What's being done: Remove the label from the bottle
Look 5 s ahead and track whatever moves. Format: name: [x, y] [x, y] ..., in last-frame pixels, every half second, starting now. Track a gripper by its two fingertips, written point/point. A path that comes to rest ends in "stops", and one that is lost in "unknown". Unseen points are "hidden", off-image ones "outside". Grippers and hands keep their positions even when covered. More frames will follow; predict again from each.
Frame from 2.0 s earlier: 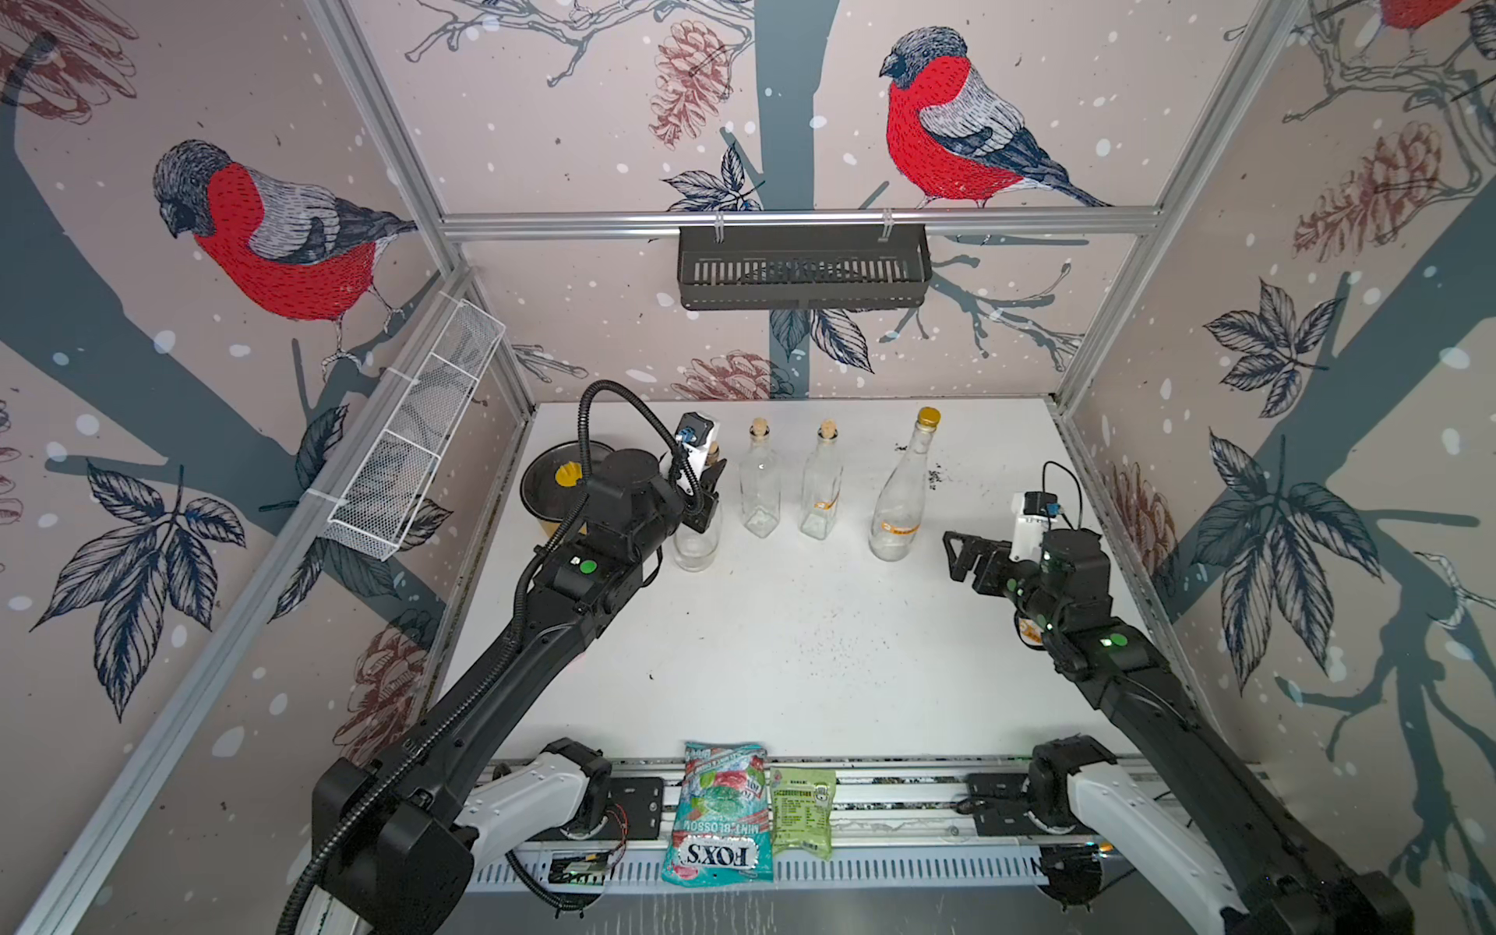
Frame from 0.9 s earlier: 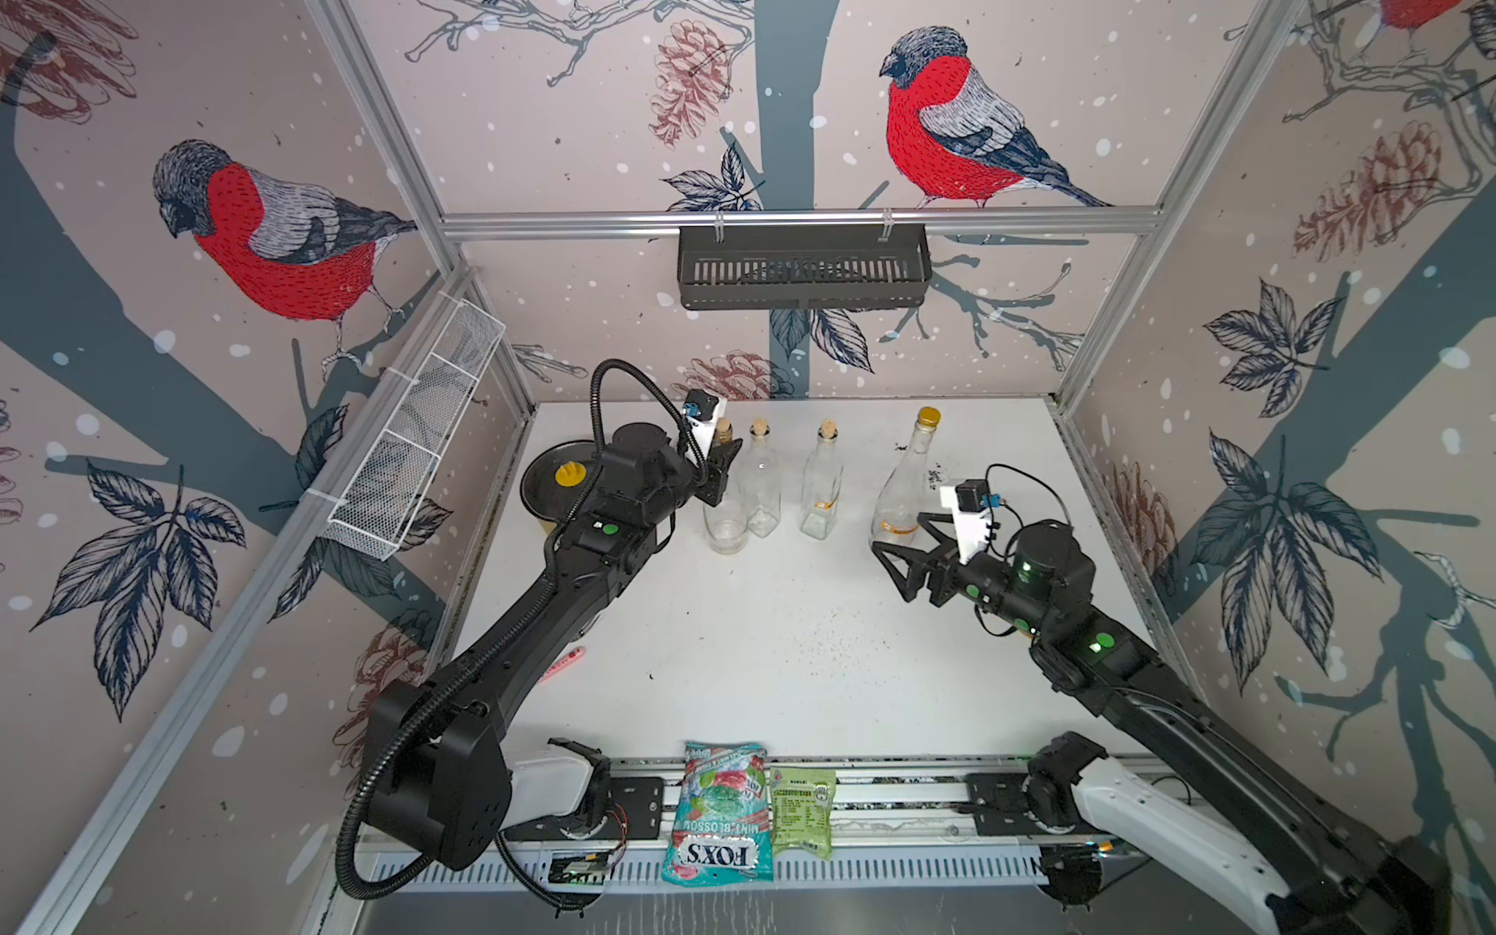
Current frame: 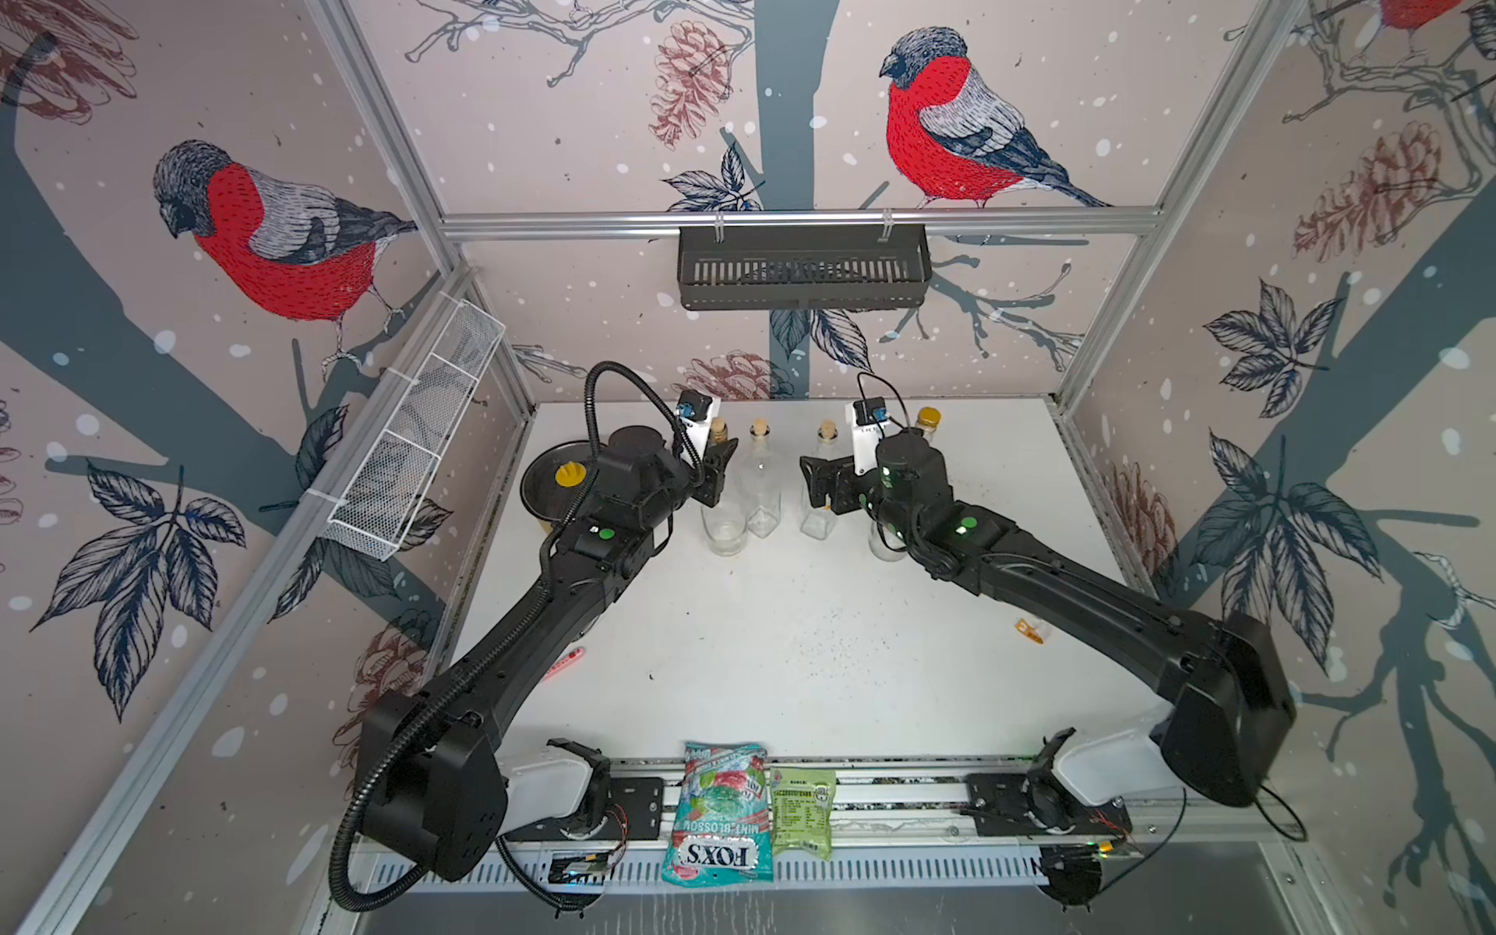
tall glass bottle with cork: [725, 498] [722, 509] [720, 520] [721, 529] [740, 529] [773, 516] [808, 496] [815, 478] stops
small square glass bottle with cork: [820, 486] [820, 486] [820, 486] [820, 487] [822, 501] [848, 547] [877, 601] [869, 617] [865, 619] [858, 619] [844, 618]
robot's left gripper: [718, 432]/[735, 440] [718, 431]/[735, 439] [713, 442]/[731, 449] [710, 456]/[727, 463] [735, 457]/[750, 467] [778, 455]/[793, 467] [822, 430]/[836, 442] [836, 417]/[849, 429] [831, 403]/[855, 424] [824, 386]/[856, 412] [799, 370]/[844, 409]
robot's right gripper: [801, 459]/[855, 447] [807, 435]/[858, 432] [803, 438]/[836, 435] [806, 441]/[825, 437] [806, 454]/[825, 449] [847, 507]/[867, 499] [879, 558]/[896, 547] [868, 580]/[883, 565] [863, 582]/[878, 566] [855, 582]/[870, 567] [847, 574]/[861, 559]

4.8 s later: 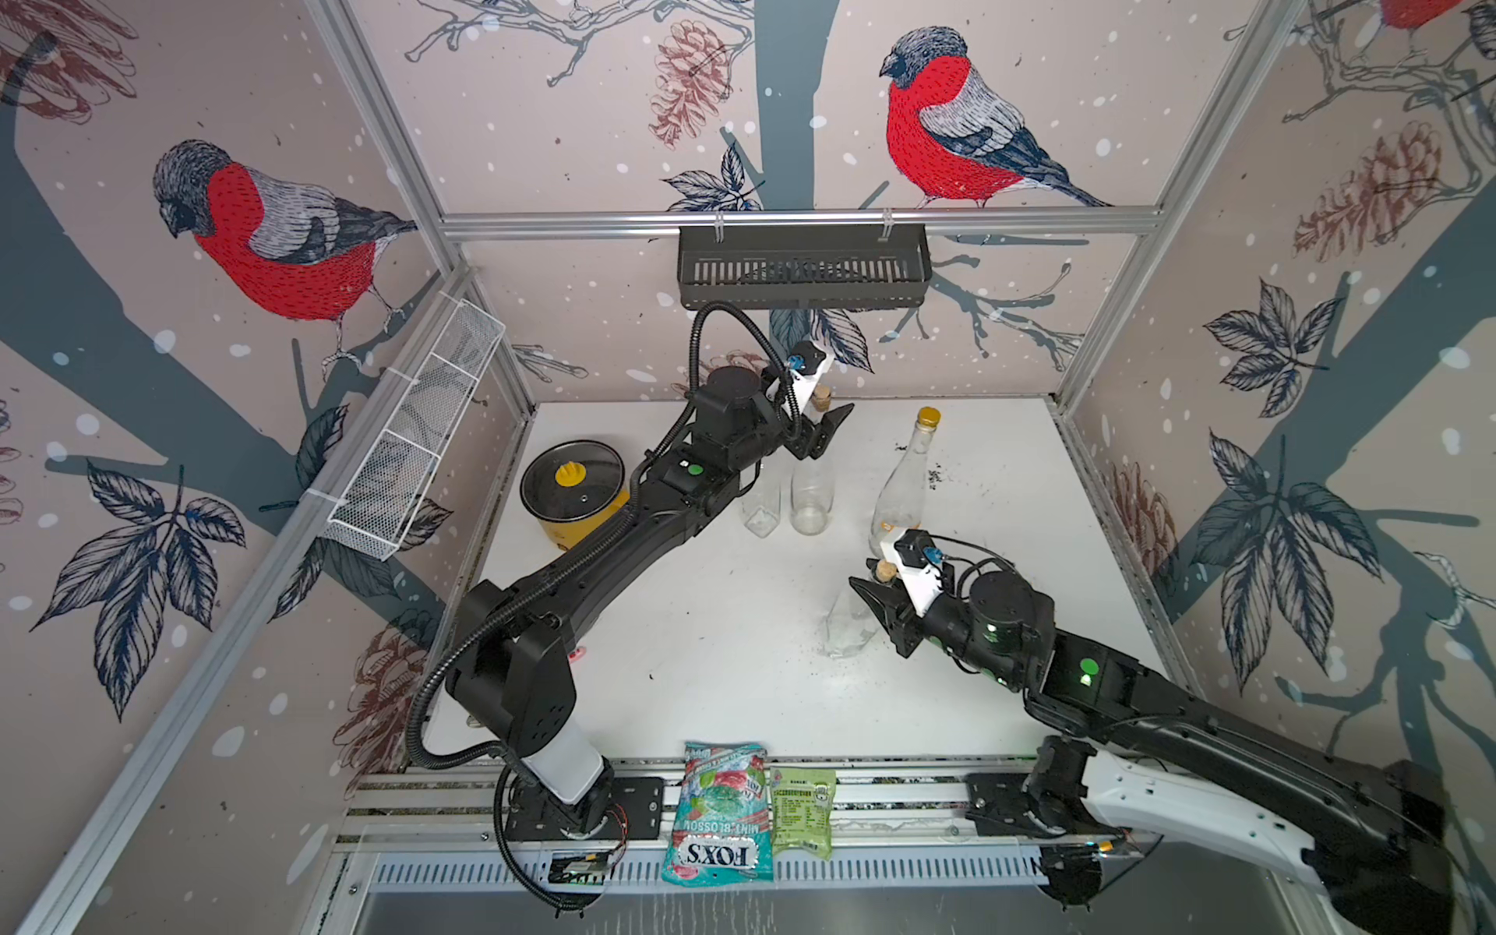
small square glass bottle with cork: [851, 617] [834, 619] [828, 622] [823, 624] [823, 624] [823, 624] [823, 624] [823, 624] [811, 610] [793, 579] [790, 568]
robot's left gripper: [812, 373]/[850, 406] [768, 393]/[820, 444] [731, 462]/[783, 511] [734, 491]/[782, 539] [781, 532]/[816, 590] [827, 563]/[849, 621] [849, 564]/[862, 606] [855, 570]/[862, 591] [836, 548]/[845, 564] [807, 511]/[820, 523] [802, 497]/[815, 508]
robot's right gripper: [851, 578]/[866, 562] [828, 576]/[841, 560] [802, 586]/[815, 565] [797, 586]/[825, 545] [860, 558]/[905, 509] [886, 564]/[935, 528] [886, 569]/[935, 533] [888, 570]/[938, 535] [868, 580]/[914, 543] [828, 607]/[867, 570] [827, 596]/[859, 570]

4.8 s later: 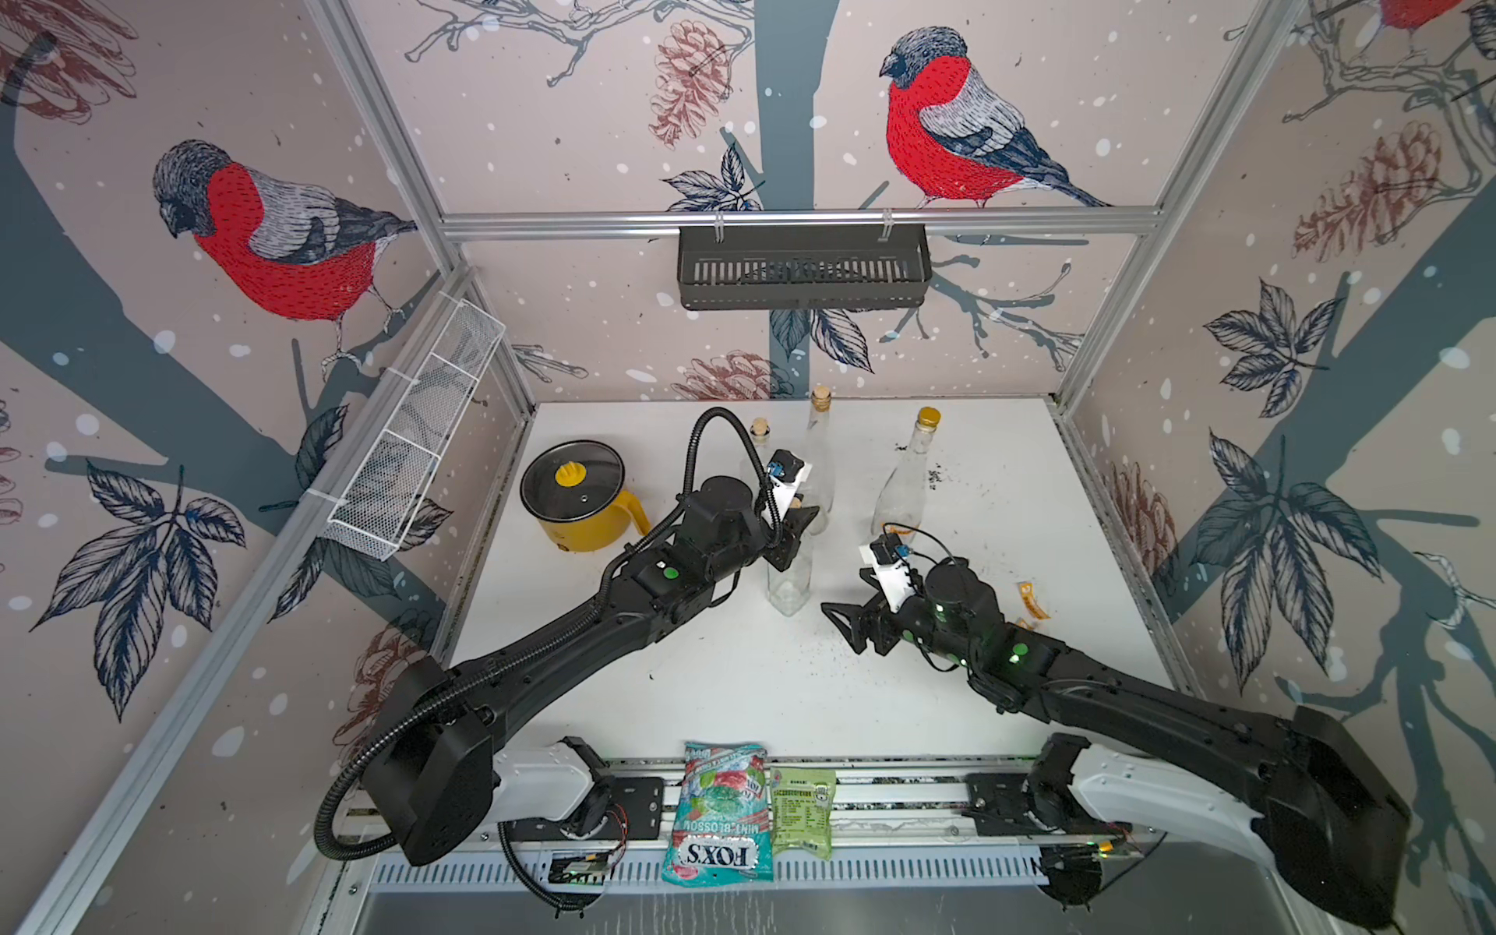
robot's left gripper: [801, 498]/[815, 509] [805, 498]/[819, 508] [811, 508]/[823, 519] [818, 513]/[830, 524] stops
robot's right gripper: [823, 605]/[859, 573] [832, 591]/[858, 568] [821, 601]/[847, 574] [817, 596]/[842, 574] [827, 589]/[851, 572] [833, 598]/[858, 578] [819, 600]/[839, 584] [818, 594]/[830, 583] [818, 593]/[827, 586] [824, 588]/[826, 586] [838, 586]/[839, 585]

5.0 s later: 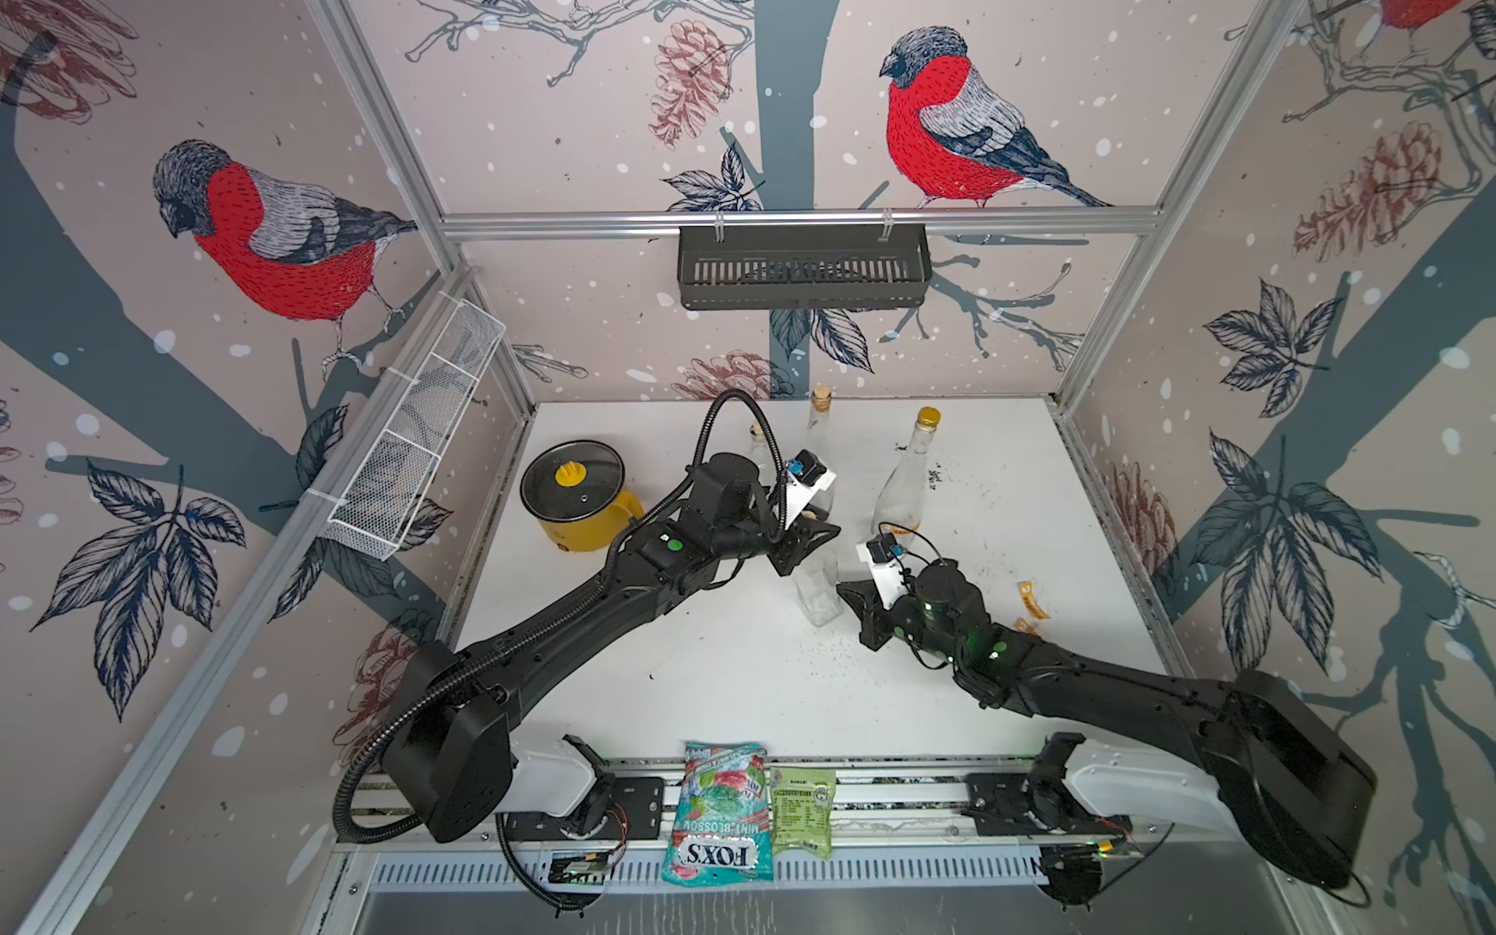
small square glass bottle with cork: [813, 577] [822, 583] [815, 595] [804, 605] [797, 610] [792, 613] stops
robot's left gripper: [828, 519]/[838, 532] [839, 526]/[848, 540] [837, 537]/[846, 552] [837, 545]/[846, 560] [817, 544]/[837, 575] [793, 543]/[819, 576] [803, 557]/[819, 578] [811, 556]/[822, 571] [816, 565]/[826, 583] stops
robot's right gripper: [838, 586]/[839, 585] [849, 592]/[850, 591] [835, 611]/[836, 610] [820, 626]/[821, 624] [813, 630]/[813, 628] [804, 642]/[804, 641] [795, 653]/[796, 651] [797, 650]/[798, 648] [807, 651]/[807, 650] [816, 647]/[817, 646] [832, 639]/[832, 638]

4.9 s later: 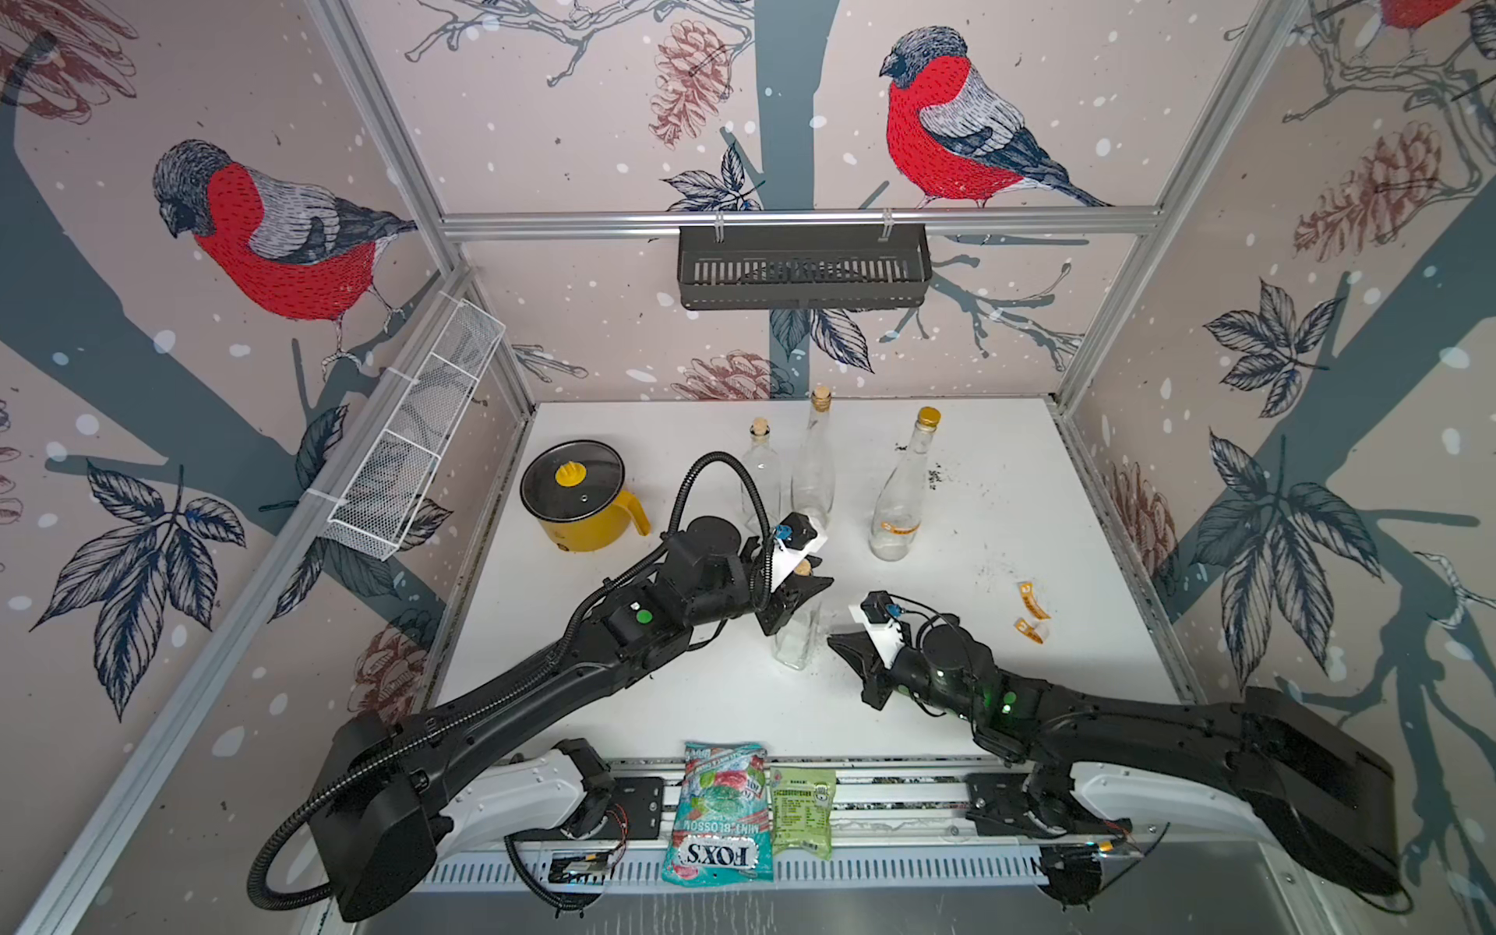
robot's left gripper: [820, 563]/[830, 581] [825, 568]/[834, 586] [829, 573]/[837, 592] [833, 579]/[840, 599] [836, 581]/[843, 601] [837, 585]/[844, 605] [839, 588]/[845, 609] [841, 595]/[846, 616] [842, 600]/[847, 621] [844, 605]/[848, 627] [826, 584]/[834, 604]
robot's right gripper: [828, 641]/[829, 639] [846, 625]/[847, 624] [850, 618]/[852, 617] [854, 613]/[855, 613] [859, 607]/[860, 606] [859, 606]/[861, 605] [861, 604]/[862, 603] [862, 604]/[863, 603] [860, 606]/[861, 605] [862, 603]/[863, 602] [866, 588]/[867, 588]

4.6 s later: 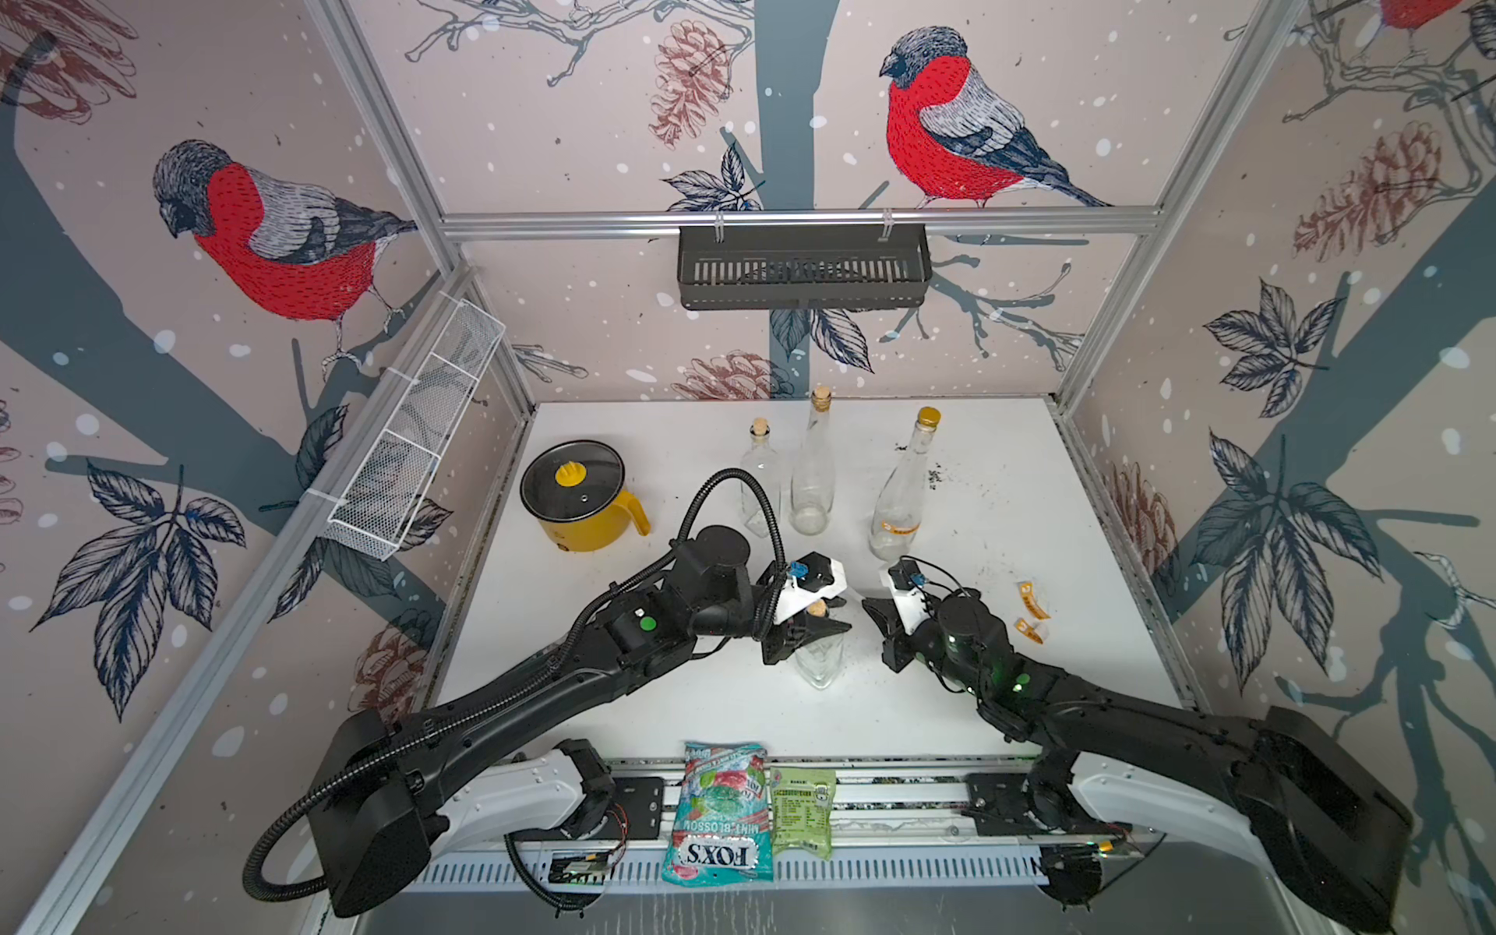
small square glass bottle with cork: [816, 645] [804, 633] [792, 622] [781, 610] [781, 610] [781, 610] [781, 610] [781, 610] [786, 591] [789, 571] [784, 553]
robot's left gripper: [844, 605]/[848, 627] [821, 577]/[831, 597] [814, 559]/[825, 578] [808, 561]/[819, 580] [805, 561]/[816, 580] [807, 562]/[818, 581] [808, 561]/[819, 580] [810, 560]/[821, 579] [808, 546]/[820, 563] [815, 519]/[828, 536] [808, 498]/[821, 512]
robot's right gripper: [862, 603]/[864, 602] [880, 592]/[881, 592] [1002, 606]/[1004, 607] [1029, 654]/[1031, 655] [1018, 662]/[1019, 663] [1004, 647]/[1009, 650] [996, 639]/[1011, 649] [979, 610]/[1020, 635] [951, 547]/[1009, 568] [982, 523]/[1043, 543] [979, 508]/[1038, 523]

